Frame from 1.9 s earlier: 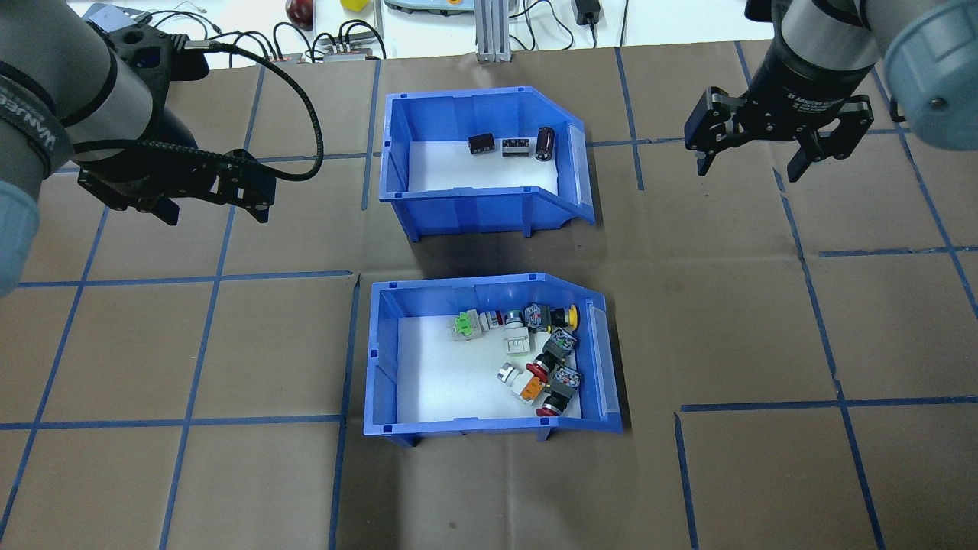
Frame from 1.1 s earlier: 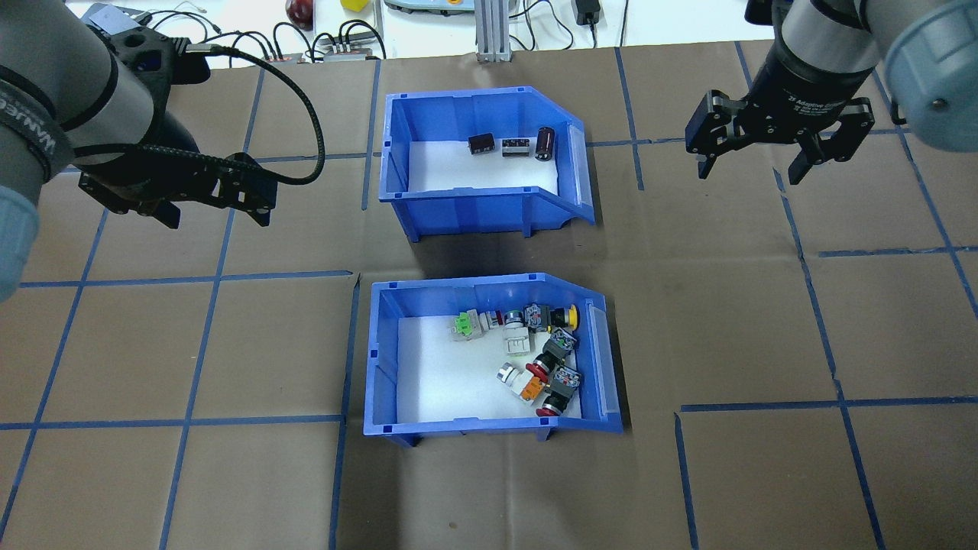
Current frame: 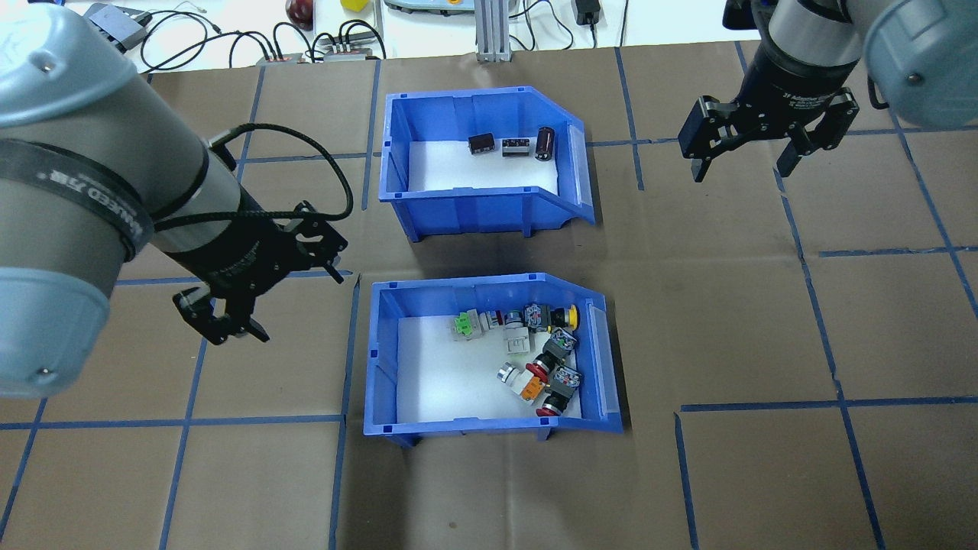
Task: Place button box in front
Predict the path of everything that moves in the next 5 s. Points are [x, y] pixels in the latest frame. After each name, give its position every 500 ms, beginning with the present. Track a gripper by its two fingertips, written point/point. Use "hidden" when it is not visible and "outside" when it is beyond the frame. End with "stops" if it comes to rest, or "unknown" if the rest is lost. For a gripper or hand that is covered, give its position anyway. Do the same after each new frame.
blue bin with push buttons: [489, 356] [489, 356] [489, 356] [489, 355] [487, 347] [475, 332] [426, 330] [377, 330] [358, 320] [363, 259] [387, 199]
blue bin with black capacitors: [483, 162] [483, 162] [483, 162] [483, 162] [483, 162] [483, 162] [483, 161] [497, 122] [566, 74] [708, 46] [779, 73]
robot's left gripper: [291, 361]/[352, 301] [384, 443]/[412, 369] [425, 472]/[441, 399] [452, 443]/[455, 401] [473, 413]/[473, 413] [464, 402]/[464, 402] [411, 402]/[411, 402] [357, 403]/[357, 403] [334, 389]/[334, 389] [340, 330]/[340, 330] [370, 255]/[370, 255]
robot's right gripper: [698, 167]/[775, 157] [651, 138]/[698, 100] [557, 126]/[573, 77] [484, 153]/[488, 105] [466, 186]/[463, 141] [466, 209]/[465, 171] [469, 200]/[469, 198] [479, 165]/[479, 163] [572, 104]/[572, 103] [703, 78]/[703, 77] [787, 111]/[786, 109]

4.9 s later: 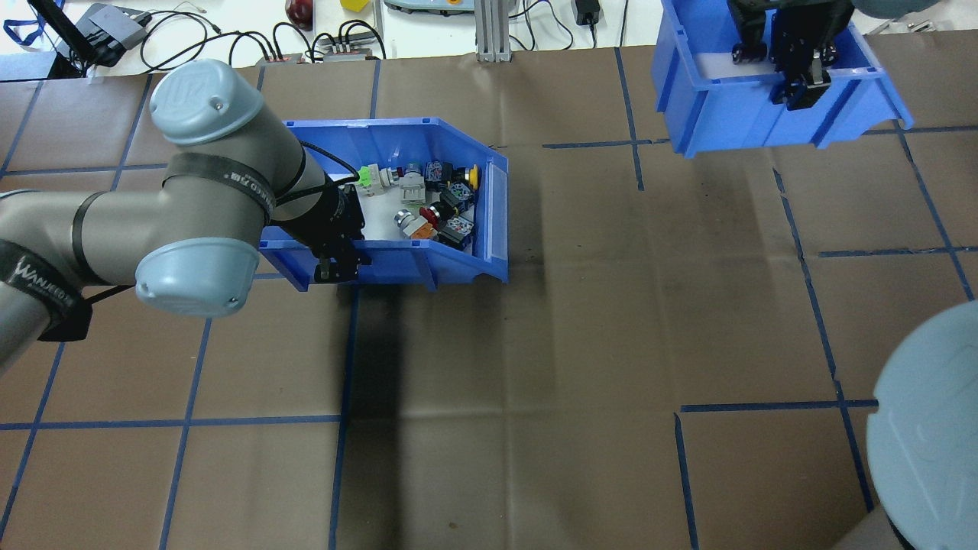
blue bin with push buttons: [381, 203] [436, 172] [478, 155] [490, 153] [484, 158] stops
blue bin with black capacitors: [775, 67] [813, 116] [828, 145] [819, 169] [811, 209] [790, 241] [759, 273] [703, 298] [627, 313] [579, 327] [568, 341]
robot's left gripper: [364, 262]/[364, 262] [415, 217]/[415, 217] [465, 204]/[465, 204] [473, 223]/[475, 174] [446, 234]/[449, 187] [378, 213]/[403, 165] [272, 175]/[337, 140] [231, 159]/[307, 152] [213, 154]/[288, 156] [193, 137]/[270, 138] [186, 115]/[265, 114]
robot's right gripper: [779, 104]/[778, 103] [838, 160]/[837, 159] [845, 188]/[844, 186] [836, 220]/[835, 218] [822, 263]/[821, 260] [803, 300]/[802, 297] [758, 344]/[757, 341] [691, 371]/[690, 367] [616, 387]/[616, 382] [552, 404]/[552, 400] [550, 415]/[550, 410]

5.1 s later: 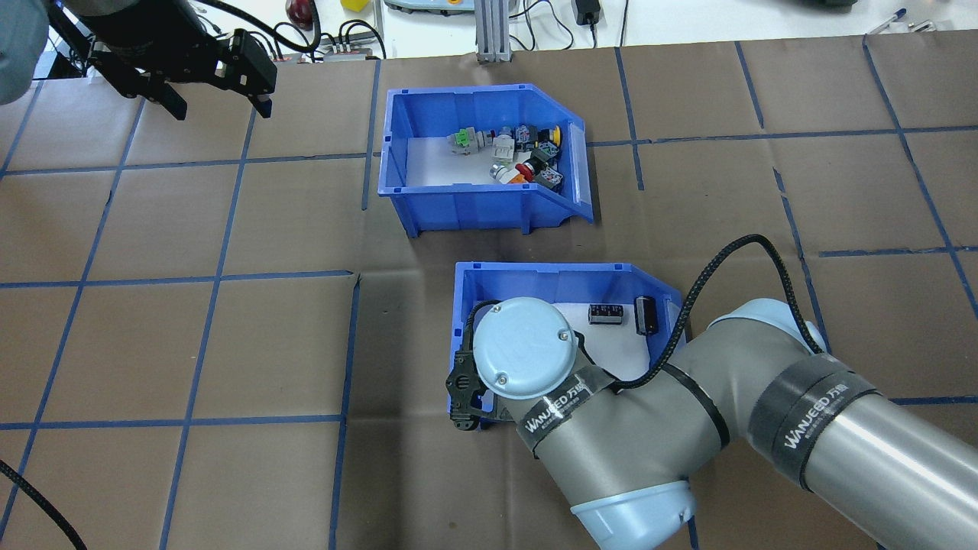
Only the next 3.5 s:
robot's right gripper: [550, 416]/[550, 410] [546, 440]/[543, 392] [543, 444]/[541, 374] [566, 383]/[573, 311] [641, 291]/[678, 236] [705, 221]/[772, 193] [707, 175]/[789, 176] [696, 174]/[779, 178]

